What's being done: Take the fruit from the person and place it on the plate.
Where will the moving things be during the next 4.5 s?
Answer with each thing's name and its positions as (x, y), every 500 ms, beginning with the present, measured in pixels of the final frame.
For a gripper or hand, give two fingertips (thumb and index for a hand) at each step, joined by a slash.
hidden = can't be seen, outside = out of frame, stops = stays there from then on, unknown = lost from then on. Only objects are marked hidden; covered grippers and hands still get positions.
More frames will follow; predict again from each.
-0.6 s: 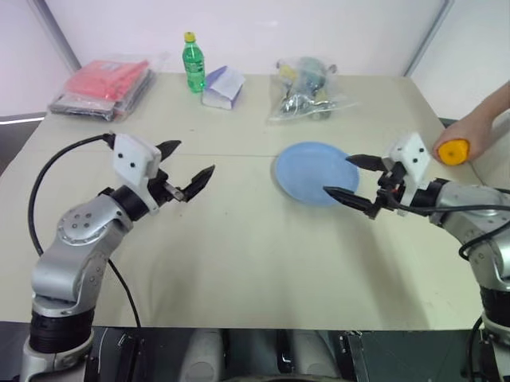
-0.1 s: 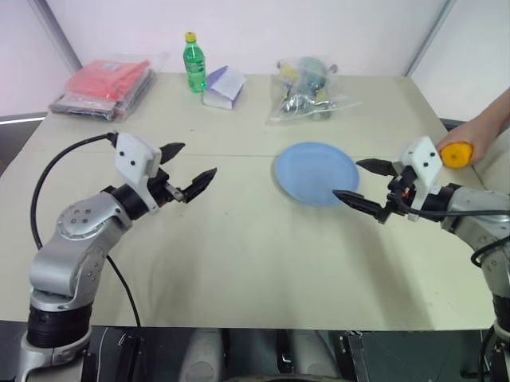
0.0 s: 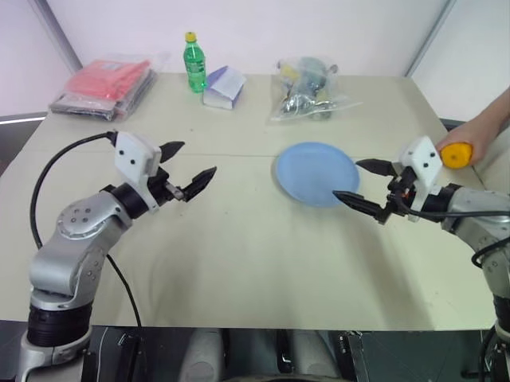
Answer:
yellow-orange toy fruit: (456, 154) (378, 104) (301, 53) (230, 28) (215, 39) (214, 35) (214, 34) (218, 41) (250, 83) (312, 138)
left gripper: (186, 142)/(217, 166) (189, 144)/(219, 168) (192, 146)/(222, 170) (188, 128)/(222, 154) (181, 80)/(224, 110) (187, 47)/(231, 77) (191, 37)/(228, 61) (199, 37)/(229, 54) (238, 78)/(258, 88) (308, 131)/(318, 141)
right gripper: (355, 162)/(332, 192) (355, 164)/(332, 193) (354, 165)/(331, 194) (346, 150)/(321, 177) (332, 124)/(305, 148) (330, 119)/(303, 141) (330, 121)/(303, 144) (333, 125)/(305, 149) (350, 139)/(321, 165) (386, 157)/(352, 182)
human hand: (473, 162)/(437, 153) (388, 106)/(361, 106) (303, 49)/(284, 59) (225, 18)/(228, 32) (208, 29)/(219, 44) (209, 25)/(219, 41) (209, 25)/(219, 40) (241, 41)/(244, 52) (383, 116)/(353, 108) (441, 149)/(401, 132)

